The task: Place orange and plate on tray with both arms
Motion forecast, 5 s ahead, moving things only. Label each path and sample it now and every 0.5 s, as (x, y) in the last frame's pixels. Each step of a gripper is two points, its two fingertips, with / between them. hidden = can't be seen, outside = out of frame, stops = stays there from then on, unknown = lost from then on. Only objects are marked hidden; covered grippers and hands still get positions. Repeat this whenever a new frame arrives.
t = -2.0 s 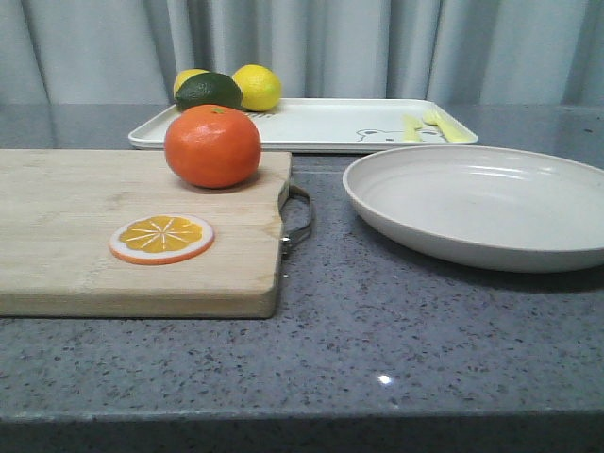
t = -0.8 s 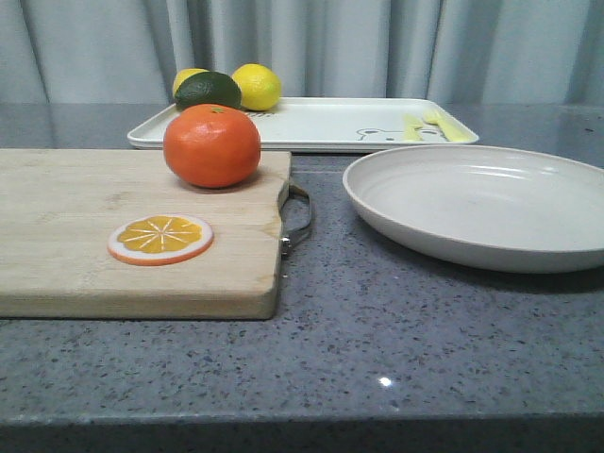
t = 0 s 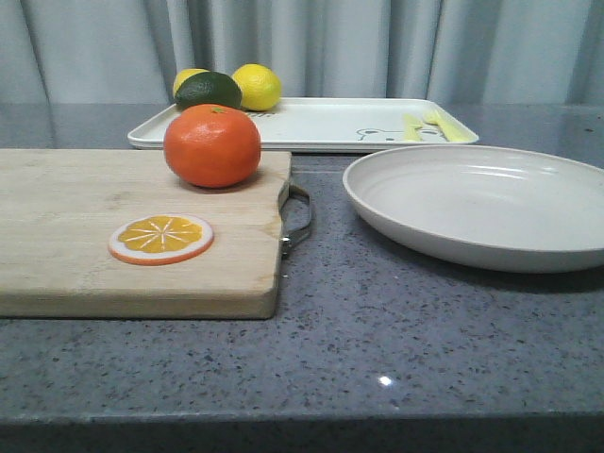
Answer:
whole orange: (212, 146) (212, 146) (212, 146) (212, 146) (212, 146) (212, 146) (210, 146) (259, 124) (344, 88) (421, 132) (466, 174)
robot's left gripper: outside outside outside outside outside (159, 76)/(232, 58) (181, 142)/(252, 128) (188, 155)/(243, 144) (307, 98)/(368, 86) (434, 151)/(509, 142) (439, 185)/(513, 179)

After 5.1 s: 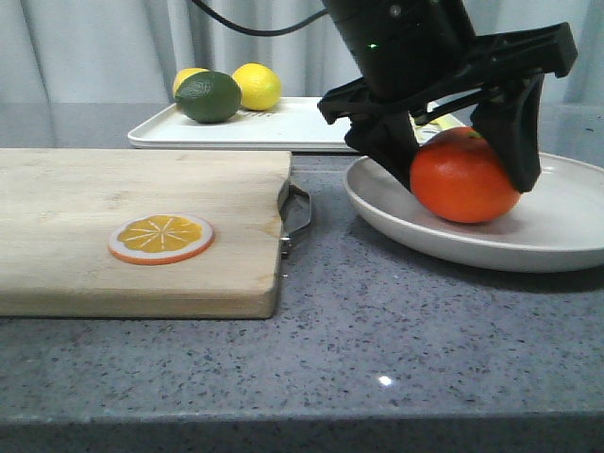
robot's left gripper: (439, 185)/(514, 179) (432, 188)/(522, 180) (442, 126)/(545, 106) (446, 39)/(472, 31) outside outside outside stops
robot's right gripper: outside outside outside outside outside outside outside outside (597, 181)/outside outside (600, 186)/outside

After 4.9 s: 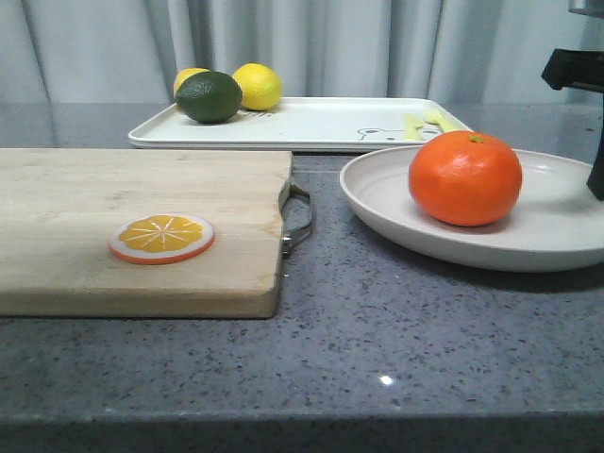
whole orange: (465, 178) (425, 127) (371, 51) (342, 37) (332, 60) (321, 83) (318, 100) (322, 106) stops
round white plate: (498, 206) (455, 151) (392, 74) (357, 55) (344, 75) (332, 94) (325, 111) (323, 116) stops
robot's right gripper: (602, 186)/outside (573, 116)/(578, 117) (485, 67)/(489, 69) (425, 50)/(428, 51) (405, 87)/(408, 88) (401, 98)/(404, 99) (398, 104)/(403, 106) (396, 87)/(407, 93) (431, 37)/(431, 37) outside outside

